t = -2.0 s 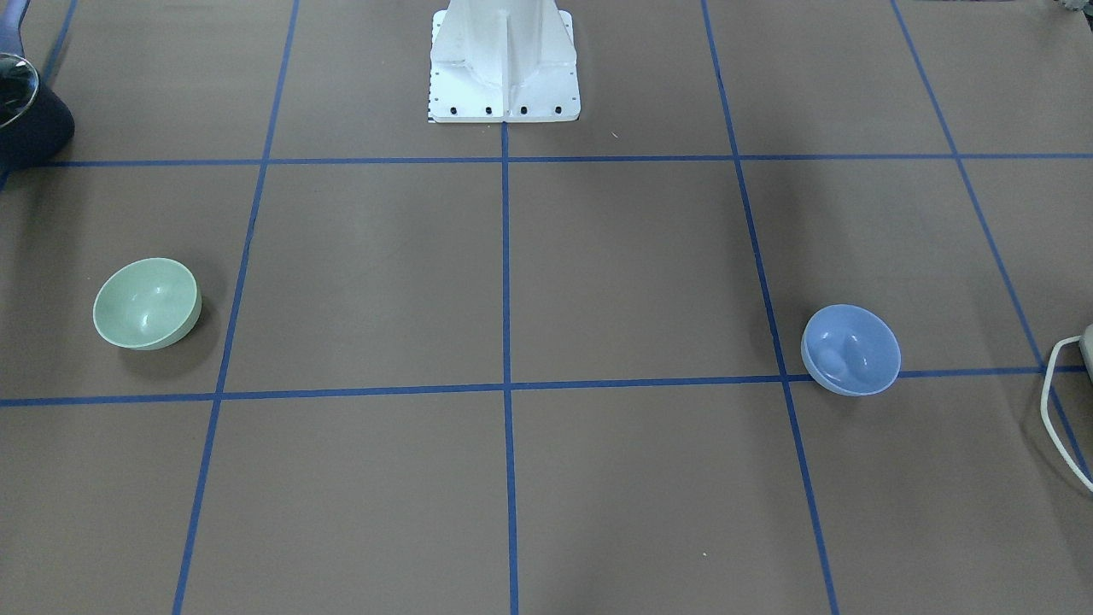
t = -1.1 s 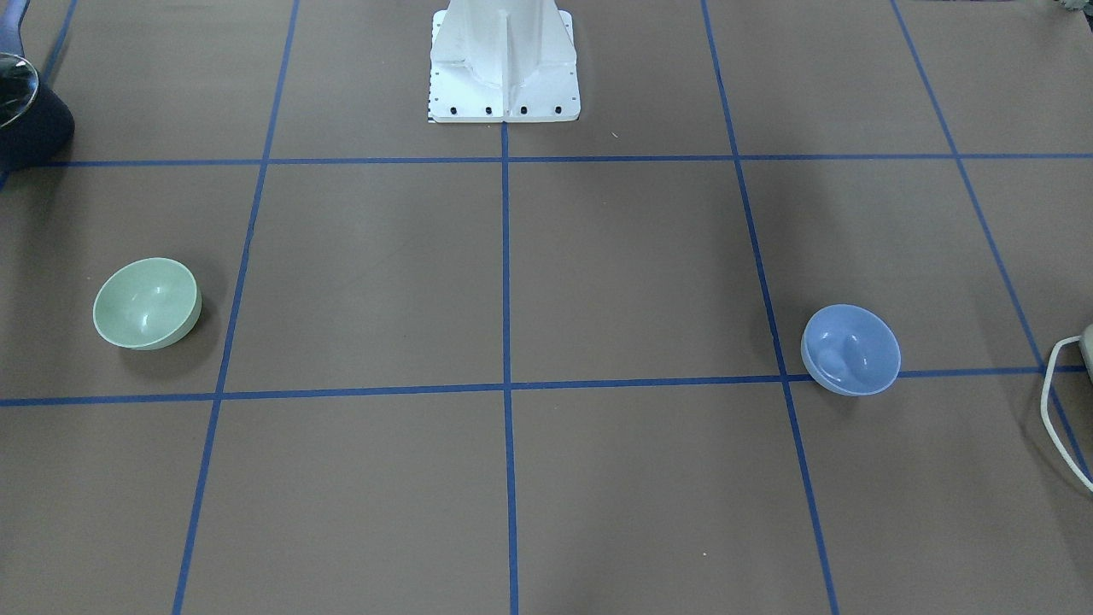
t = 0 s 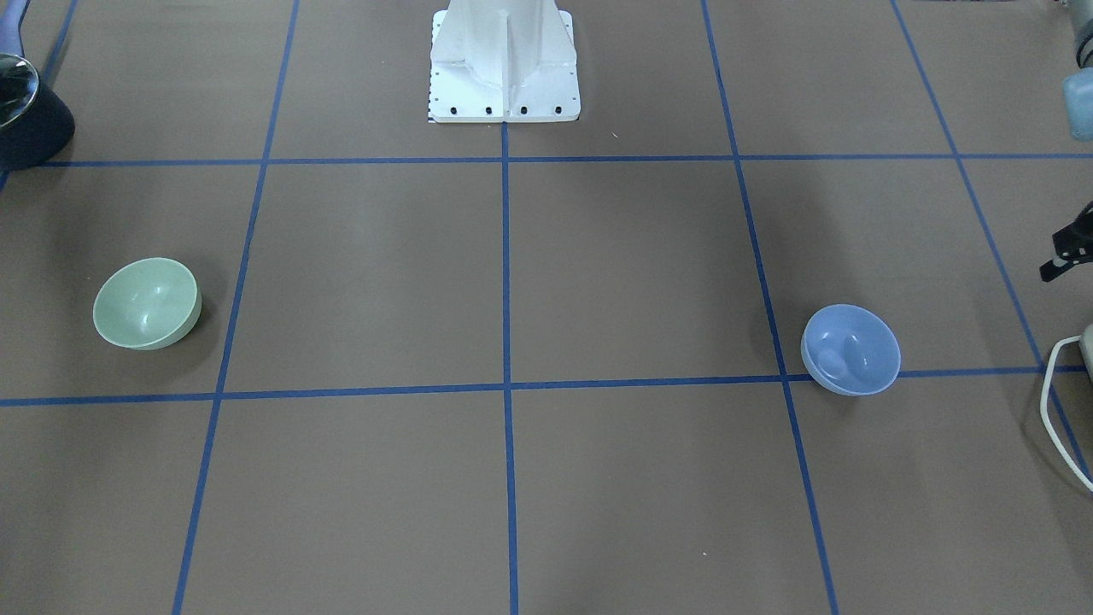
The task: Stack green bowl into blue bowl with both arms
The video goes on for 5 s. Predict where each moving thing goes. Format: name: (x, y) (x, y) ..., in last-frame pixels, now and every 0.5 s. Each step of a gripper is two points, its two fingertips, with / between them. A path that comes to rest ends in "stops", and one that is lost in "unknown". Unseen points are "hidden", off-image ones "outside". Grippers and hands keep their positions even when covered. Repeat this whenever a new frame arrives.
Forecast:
blue bowl: (850, 350) (850, 350) (850, 350) (828, 346) (796, 340) (664, 310) (568, 290) (527, 282) (499, 277) stops
robot's left gripper: outside/(1047, 277) (980, 343)/(918, 328) (914, 365)/(859, 352) (880, 365)/(864, 361) (840, 351)/(838, 350) (713, 317)/(710, 317) (569, 282)/(567, 282) (541, 277)/(538, 277) (554, 275)/(528, 274) (695, 274)/(630, 269) (1009, 288)/(936, 274)
robot's right gripper: outside outside outside outside outside outside outside outside outside outside (32, 296)/outside

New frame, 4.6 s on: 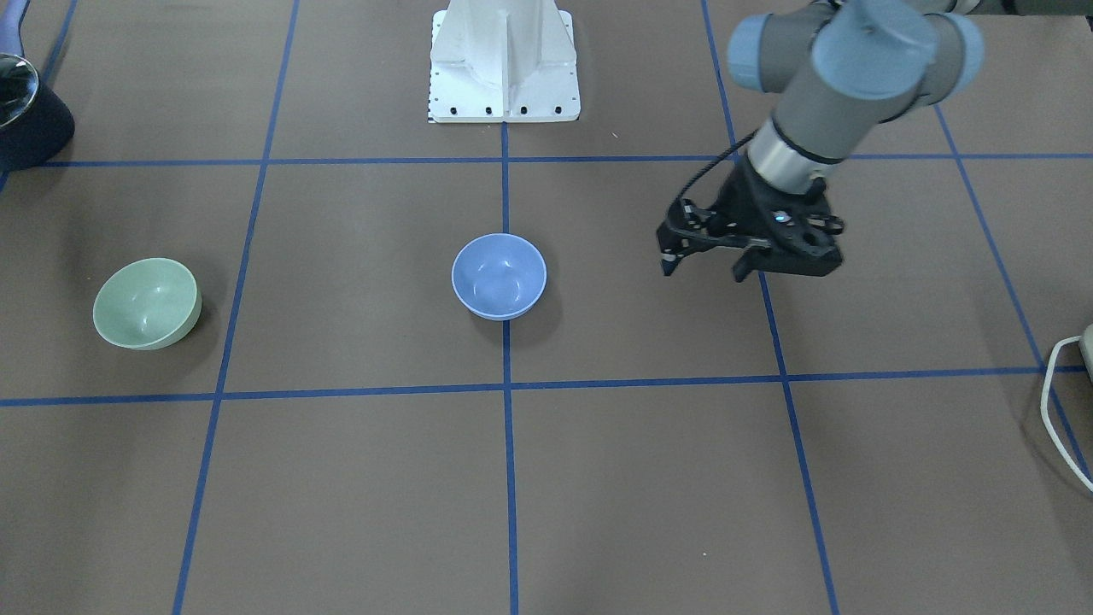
green bowl: (147, 304) (147, 304) (147, 304) (148, 304) (156, 301) (203, 294) (301, 283) (395, 272) (460, 264) (498, 262) (499, 266)
robot's left gripper: (731, 277)/(666, 270) (1055, 285)/(980, 270) outside outside outside outside outside stops
robot's right gripper: outside (40, 294)/outside (89, 295)/(14, 316) (119, 309)/(54, 329) (110, 320)/(98, 323) (119, 315)/(115, 316) (192, 312)/(189, 312) (359, 276)/(355, 276) (445, 257)/(442, 257) (451, 265)/(448, 265) (456, 274)/(453, 274)

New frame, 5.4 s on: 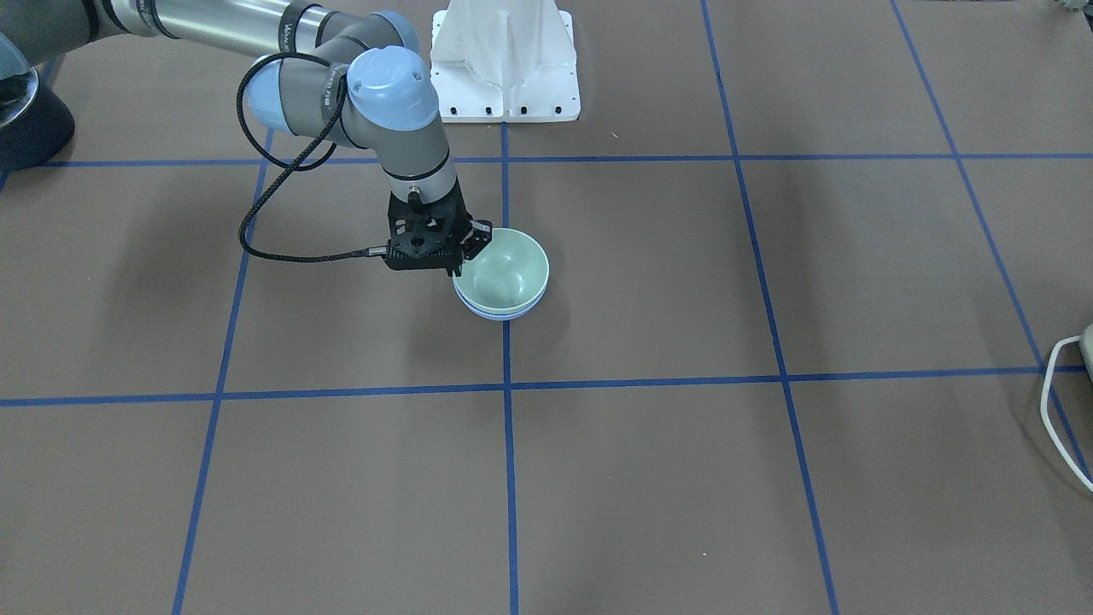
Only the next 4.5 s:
robot's right gripper: (455, 274)/(452, 274) (456, 273)/(451, 274) (460, 281)/(411, 283) (307, 342)/(231, 347) (29, 359)/outside outside outside stops

